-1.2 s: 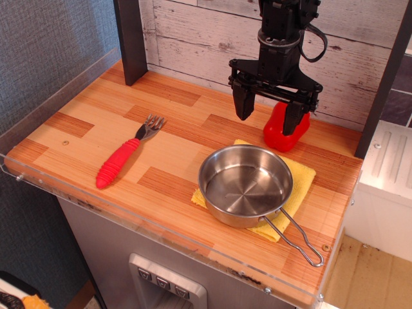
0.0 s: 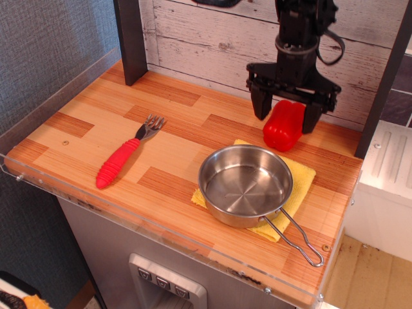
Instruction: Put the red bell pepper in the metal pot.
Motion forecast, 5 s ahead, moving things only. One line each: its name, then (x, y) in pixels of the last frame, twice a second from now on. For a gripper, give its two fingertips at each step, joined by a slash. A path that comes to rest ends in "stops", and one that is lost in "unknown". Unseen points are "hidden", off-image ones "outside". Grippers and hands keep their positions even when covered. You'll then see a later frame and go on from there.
red bell pepper: (286, 126) (286, 126) (286, 126) (284, 125) (281, 124) (292, 106) (293, 131) (271, 165) (250, 183) (248, 186) (246, 186)
black robot gripper: (261, 118)/(307, 133) (254, 116)/(298, 129) (252, 117)/(296, 130) (255, 122)/(295, 134) (257, 128)/(292, 139) (265, 111)/(301, 121) (263, 135)/(303, 149) (242, 168)/(283, 185) (221, 186)/(266, 203) (223, 188)/(272, 207) (231, 139)/(279, 155)

